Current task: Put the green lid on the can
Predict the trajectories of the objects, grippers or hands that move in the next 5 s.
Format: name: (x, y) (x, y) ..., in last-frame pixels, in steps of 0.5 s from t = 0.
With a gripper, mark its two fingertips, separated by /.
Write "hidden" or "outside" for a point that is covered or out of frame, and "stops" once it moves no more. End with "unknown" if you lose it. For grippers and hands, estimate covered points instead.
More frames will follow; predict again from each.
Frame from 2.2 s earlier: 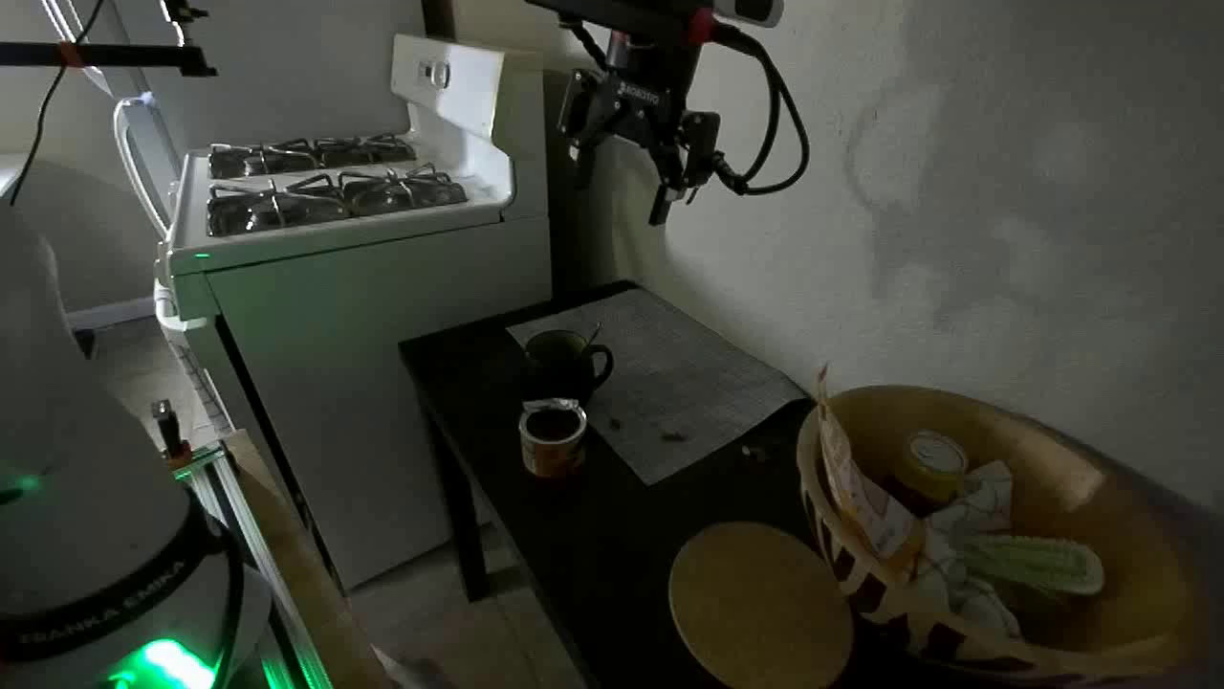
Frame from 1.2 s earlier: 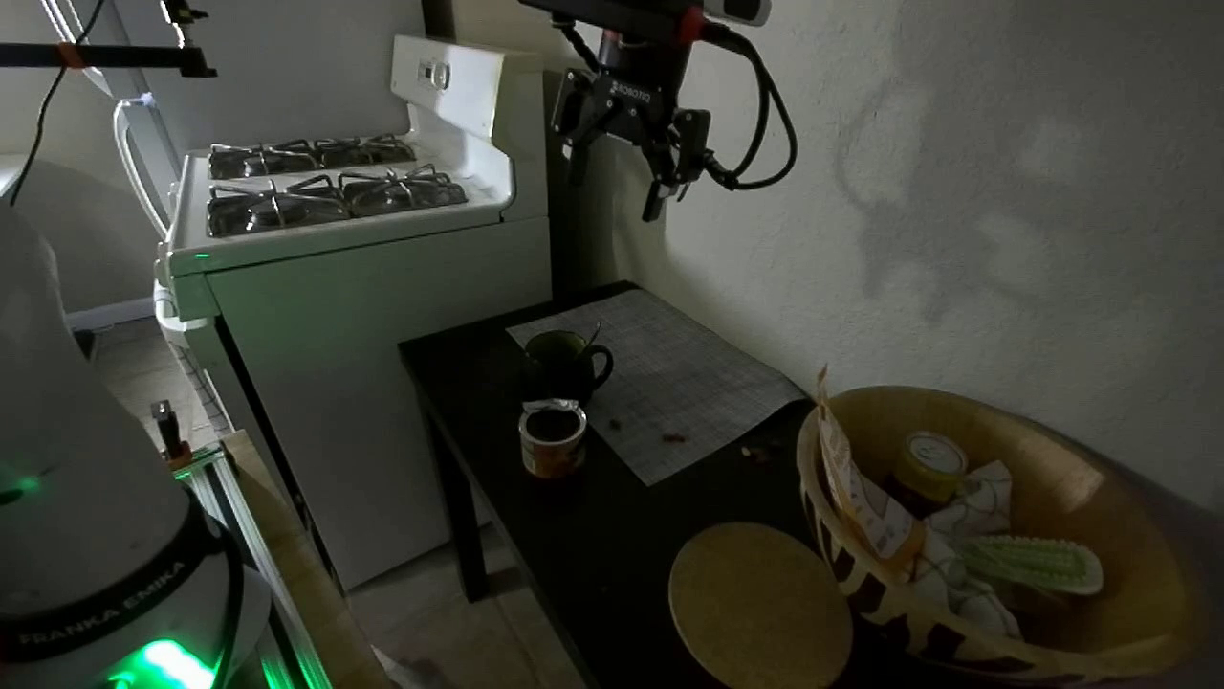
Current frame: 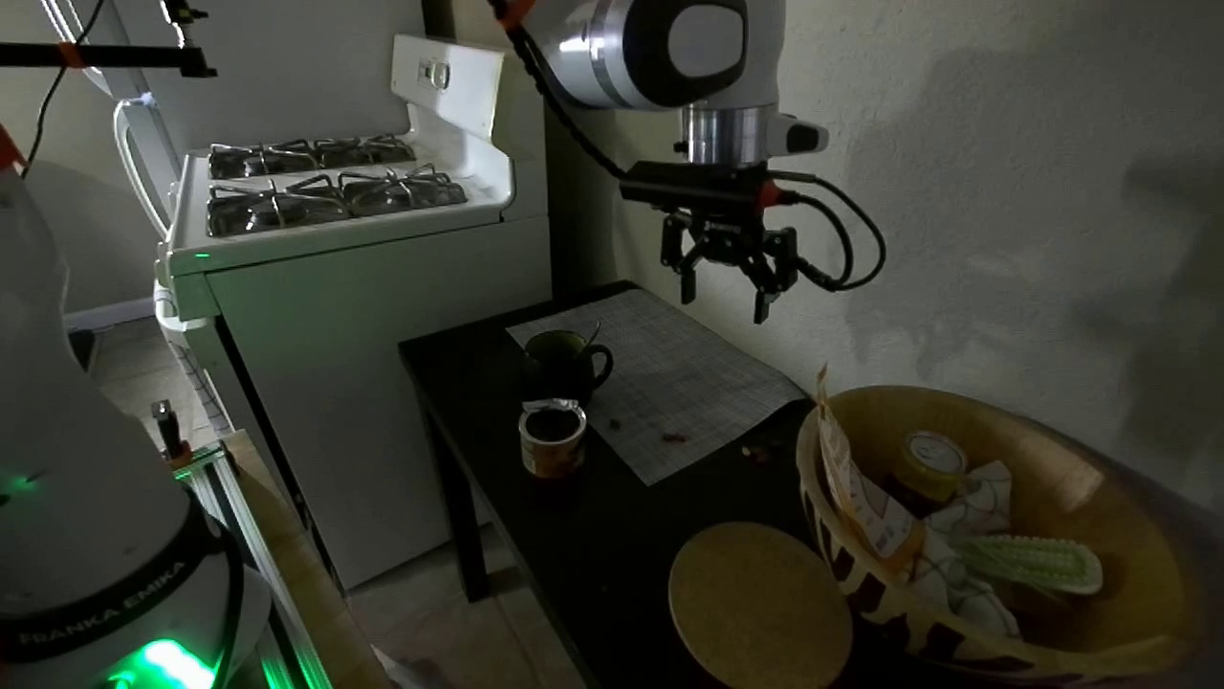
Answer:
gripper: (760, 316)/(692, 301) (773, 303)/(705, 292) (782, 353)/(720, 348) (824, 396)/(763, 391) (819, 402)/(762, 403) (818, 418)/(764, 417) (828, 422)/(772, 420) (836, 440)/(781, 434) (829, 445)/(776, 434) (824, 449)/(773, 431) (824, 455)/(772, 434)

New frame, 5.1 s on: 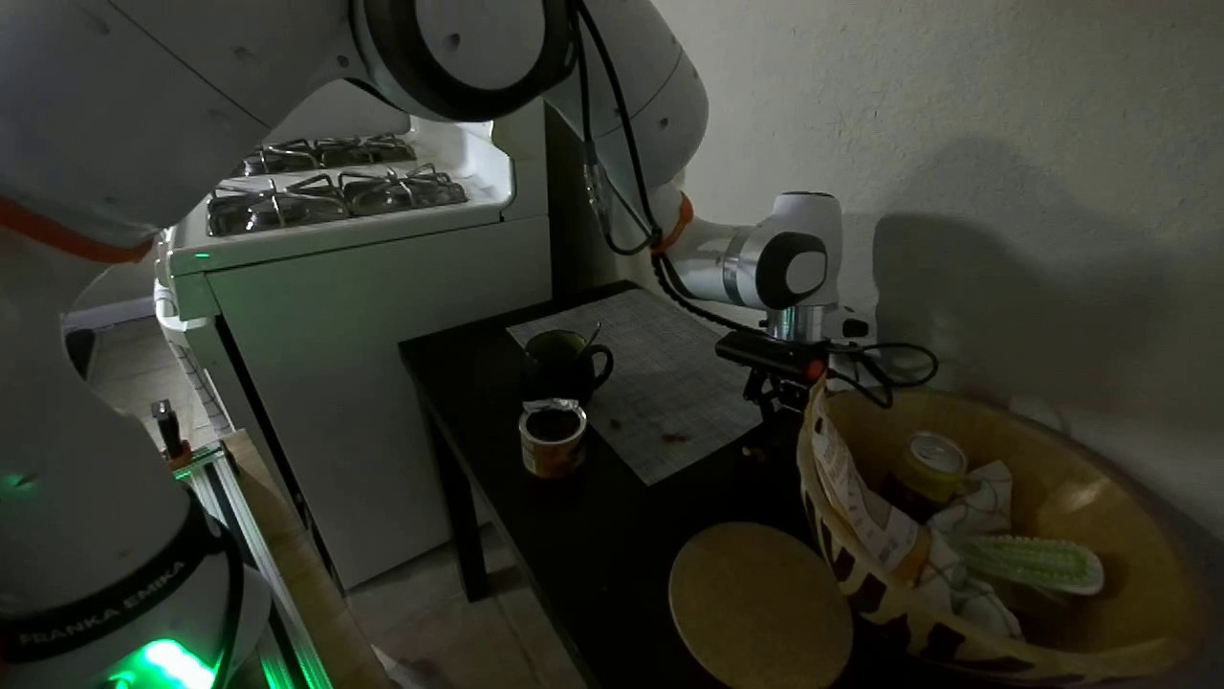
green lid: (784, 419) (779, 418) (771, 415) (760, 414) (757, 425) (754, 428) (751, 427) (746, 411) (729, 376) (722, 380) (712, 398)
grey sheet of paper: (652, 375) (641, 372) (618, 366) (587, 359) stops
dark mug with spoon: (562, 366) (556, 364) (544, 364) (530, 366) stops
gripper: (822, 457)/(771, 435) (818, 460)/(767, 435) (780, 435)/(733, 409) (744, 417)/(698, 396) (737, 428)/(693, 406) (737, 418)/(707, 408) (730, 416)/(725, 415) (727, 398)/(724, 397) (705, 352)/(701, 352) (707, 359)/(703, 358) (698, 365)/(693, 365)

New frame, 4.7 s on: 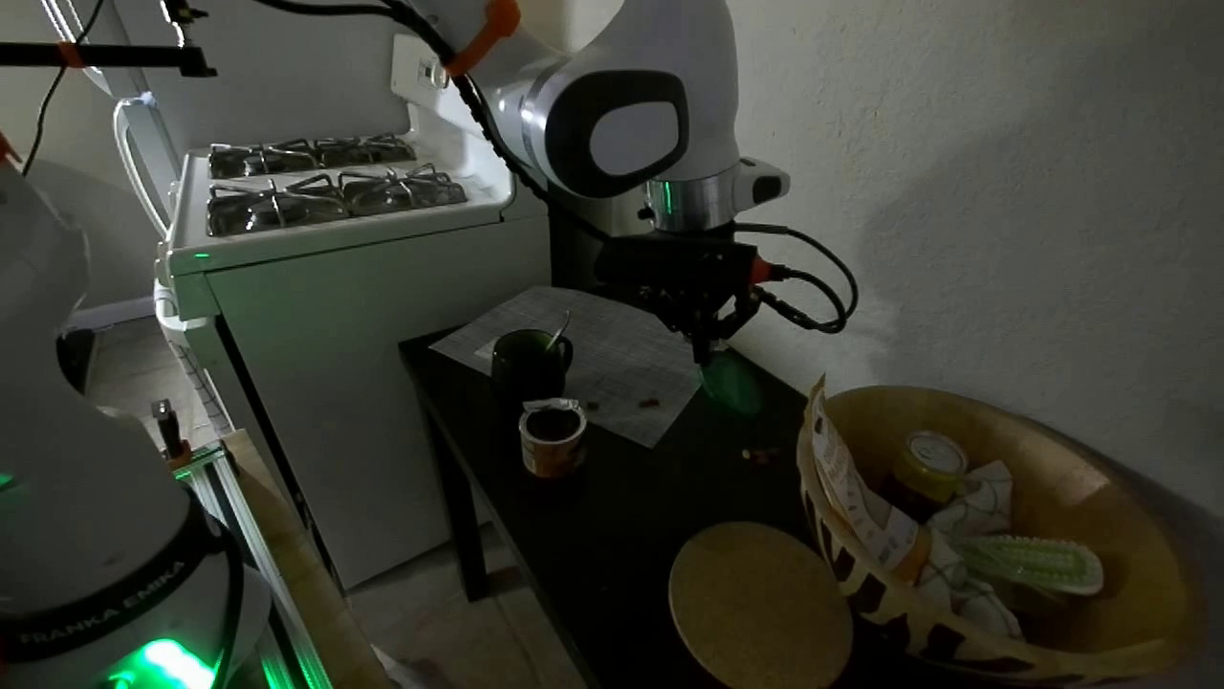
green lid: (731, 387) (697, 408) (675, 381) (669, 362) (626, 330) (578, 342) (550, 350) (545, 362) (558, 383) (571, 404) (570, 408)
gripper: (707, 359)/(703, 359) (672, 383)/(668, 383) (648, 358)/(643, 359) (644, 341)/(639, 342) (599, 313)/(595, 314) (554, 323)/(550, 323) (525, 333)/(521, 334) (516, 343)/(513, 343) (527, 366)/(524, 366) (550, 386)/(547, 387) (546, 394)/(542, 395)

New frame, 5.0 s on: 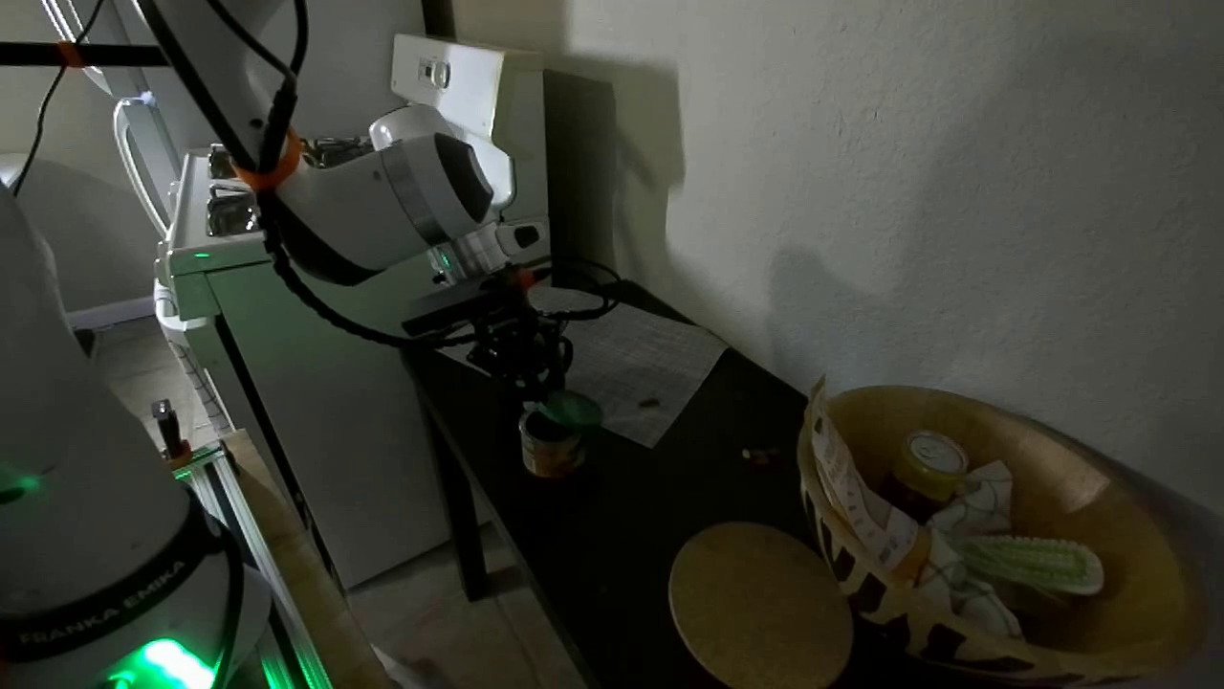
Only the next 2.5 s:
gripper: (546, 394)/(542, 395) (530, 392)/(526, 394) (529, 396)/(526, 397) (537, 392)/(534, 393) (533, 386)/(521, 391) (555, 370)/(513, 388)

